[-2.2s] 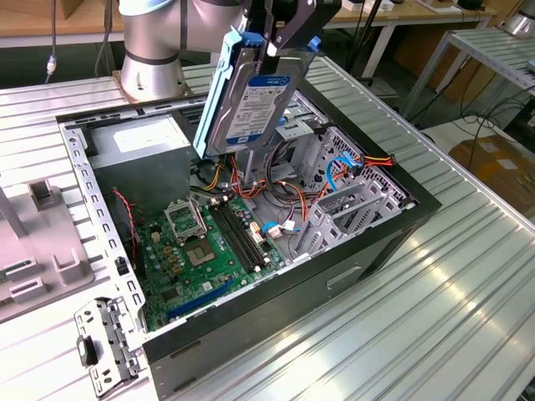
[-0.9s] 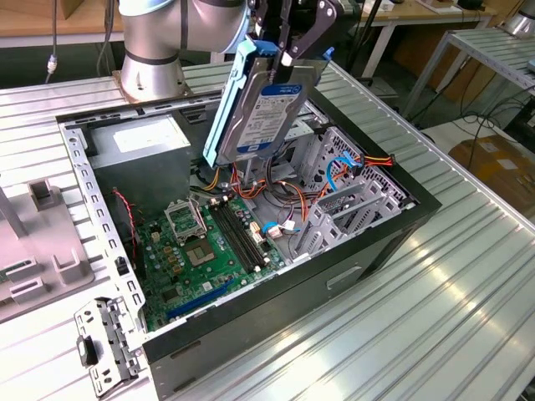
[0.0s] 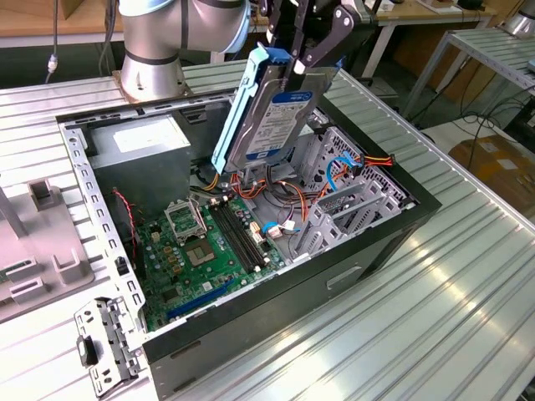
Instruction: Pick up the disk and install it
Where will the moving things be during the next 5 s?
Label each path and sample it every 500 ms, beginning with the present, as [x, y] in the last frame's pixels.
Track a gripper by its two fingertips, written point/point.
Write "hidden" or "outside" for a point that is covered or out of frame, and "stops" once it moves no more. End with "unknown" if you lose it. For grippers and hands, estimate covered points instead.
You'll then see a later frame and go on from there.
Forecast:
hard disk in blue caddy: [277, 111] [283, 116] [289, 120] [296, 125] [302, 129] [308, 132] [314, 136] [330, 142] [350, 150] [358, 152] [366, 153]
gripper: [277, 71]/[291, 88] [284, 76]/[298, 93] [293, 82]/[308, 99] [299, 85]/[314, 103] [306, 89]/[322, 107] [312, 93]/[328, 111] [320, 96]/[337, 115] [327, 100]/[344, 118] [362, 111]/[379, 130] [372, 114]/[390, 133] [381, 115]/[399, 134]

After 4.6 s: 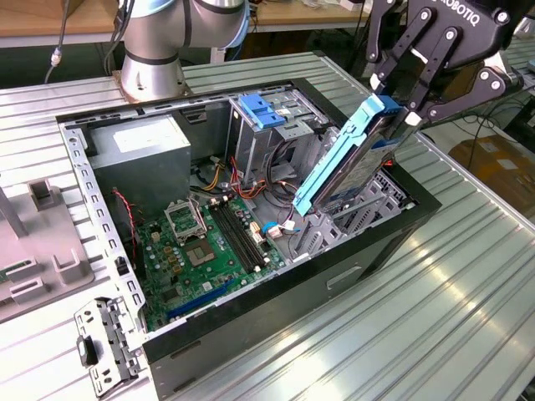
hard disk in blue caddy: [360, 153] [367, 153] [374, 153] [383, 153] [395, 151] [403, 149] [409, 148] [416, 146] [420, 145] [423, 144] [426, 143]
gripper: [374, 114]/[392, 133] [383, 115]/[401, 134] [390, 115]/[409, 134] [402, 116]/[420, 134] [414, 115]/[432, 133] [423, 114]/[441, 132] [430, 113]/[448, 131] [439, 112]/[457, 129] [443, 110]/[462, 127] [449, 108]/[467, 125] [450, 108]/[468, 125]

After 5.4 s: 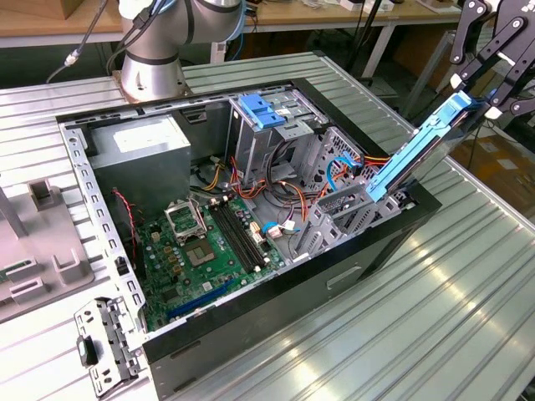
hard disk in blue caddy: [428, 142] [427, 142] [425, 144] [423, 147] [419, 150] [416, 153] stops
gripper: [450, 108]/[468, 125] [450, 109]/[468, 125] [447, 110]/[464, 127] [444, 113]/[462, 130] [438, 116]/[456, 133] [434, 119]/[452, 136] [429, 123]/[446, 140] stops

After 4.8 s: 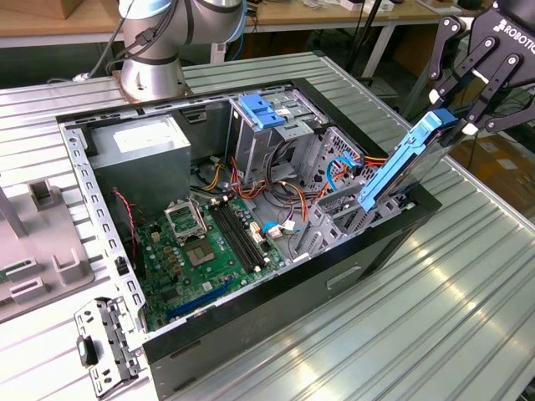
hard disk in blue caddy: [412, 155] [412, 155] [412, 155] [413, 154] [416, 149] [414, 148] [412, 149] [409, 149] [405, 150] [398, 152] [393, 152]
gripper: [429, 123]/[446, 140] [429, 123]/[446, 140] [429, 123]/[446, 140] [430, 122]/[447, 139] [434, 115]/[452, 132] [434, 114]/[451, 131] [431, 115]/[448, 133] [430, 115]/[447, 133] [425, 117]/[442, 135] [419, 120]/[435, 137] [410, 121]/[426, 138]

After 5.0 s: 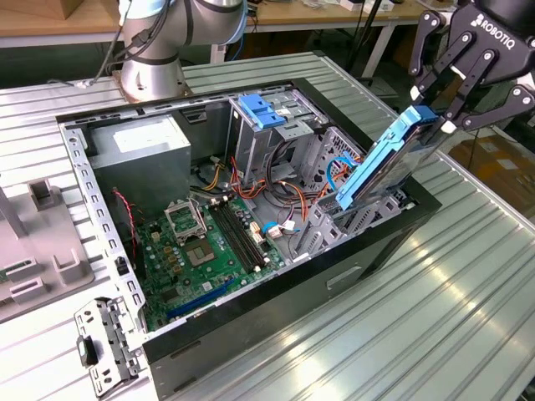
hard disk in blue caddy: [393, 152] [386, 152] [380, 152] [378, 153] [376, 154] [376, 155] [374, 157] [373, 159] [372, 161] [369, 164] [367, 166]
gripper: [410, 121]/[426, 138] [404, 120]/[420, 138] [398, 121]/[413, 138] [394, 122]/[410, 139] [392, 123]/[407, 140] [391, 124]/[406, 141] [390, 127]/[405, 143] [389, 129]/[403, 145] [387, 132]/[401, 149] [384, 137]/[398, 153] [382, 141]/[396, 157]

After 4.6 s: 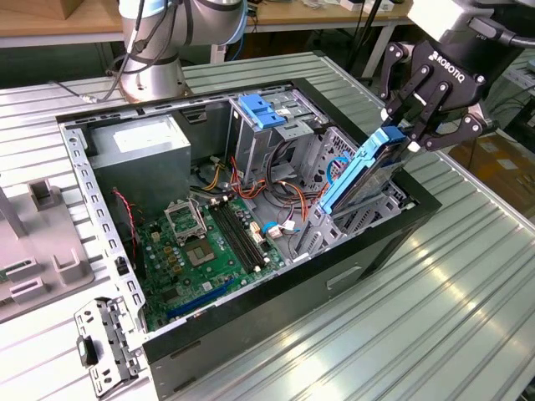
hard disk in blue caddy: [369, 165] [367, 166] [366, 167] [365, 168] [359, 177] [332, 219] stops
gripper: [383, 138]/[398, 154] [381, 141]/[395, 158] [380, 144]/[393, 161] [379, 146]/[393, 162] [379, 146]/[393, 162] [377, 144]/[395, 164] [376, 141]/[397, 166] [377, 143]/[395, 164] [384, 153]/[387, 156] stops

